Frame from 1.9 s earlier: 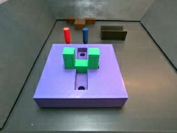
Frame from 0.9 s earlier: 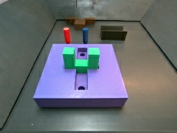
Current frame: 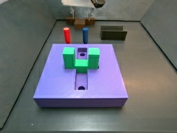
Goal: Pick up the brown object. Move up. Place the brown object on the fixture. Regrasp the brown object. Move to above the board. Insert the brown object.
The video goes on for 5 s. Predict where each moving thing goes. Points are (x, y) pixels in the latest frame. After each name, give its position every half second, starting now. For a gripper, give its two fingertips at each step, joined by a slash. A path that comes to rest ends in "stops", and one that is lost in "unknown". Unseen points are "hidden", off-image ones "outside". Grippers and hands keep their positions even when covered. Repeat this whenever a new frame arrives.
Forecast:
brown T-shaped block: (80, 22) (80, 22) (80, 22) (80, 22) (80, 22) (79, 22) (79, 22) (79, 22) (79, 22) (79, 18) (82, 12)
gripper: (89, 19)/(74, 18) (89, 23)/(75, 21) (87, 25)/(73, 23) (85, 26)/(71, 25) (85, 27)/(71, 26) (85, 27)/(71, 25) (81, 26)/(75, 25) (81, 26)/(75, 25) (81, 26)/(75, 25) (81, 22)/(75, 21) (83, 19)/(76, 18)

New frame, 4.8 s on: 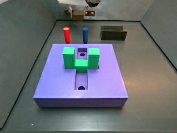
brown T-shaped block: (79, 14) (86, 10) (93, 7) (98, 9) (104, 14) (108, 18) (110, 22) (113, 23) (113, 26) (111, 28) (111, 28)
gripper: (81, 18)/(75, 17) (88, 16)/(81, 15) (94, 9)/(87, 9) (101, 9)/(93, 9) (107, 12)/(99, 13) (112, 17)/(104, 17) (114, 22)/(106, 22) (119, 21)/(111, 21) (118, 25)/(110, 25) (122, 26)/(104, 26) (123, 19)/(104, 18)

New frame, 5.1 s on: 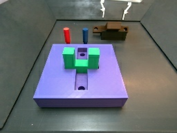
gripper: (122, 19)/(104, 18) (129, 17)/(110, 17) (126, 13)/(107, 14) (123, 14)/(104, 14) (126, 12)/(107, 13) (120, 19)/(103, 21) (122, 20)/(105, 22) (121, 23)/(104, 24) (120, 25)/(103, 26) (120, 28)/(103, 27) (116, 27)/(108, 27)

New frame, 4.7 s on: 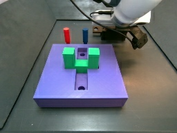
brown T-shaped block: (111, 28) (111, 27) (110, 26) (110, 26) hidden hidden hidden hidden hidden (106, 0) (89, 10)
gripper: (120, 28)/(103, 27) (115, 28)/(108, 27) (115, 26)/(108, 26) (115, 26)/(107, 26) (118, 7)/(109, 6) outside outside outside outside outside outside

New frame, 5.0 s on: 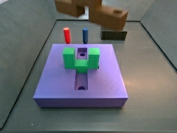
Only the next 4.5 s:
brown T-shaped block: (89, 10) (90, 19) (91, 28) (90, 36) (87, 43) (80, 44) (79, 46) (80, 55) (80, 62) (81, 66)
gripper: outside (90, 11)/(81, 7) (89, 21)/(84, 16) (90, 29)/(88, 22) (87, 32)/(86, 24) (82, 32)/(83, 25) (80, 34)/(81, 27) (80, 44)/(81, 37) (80, 53)/(81, 45) (80, 57)/(81, 50)

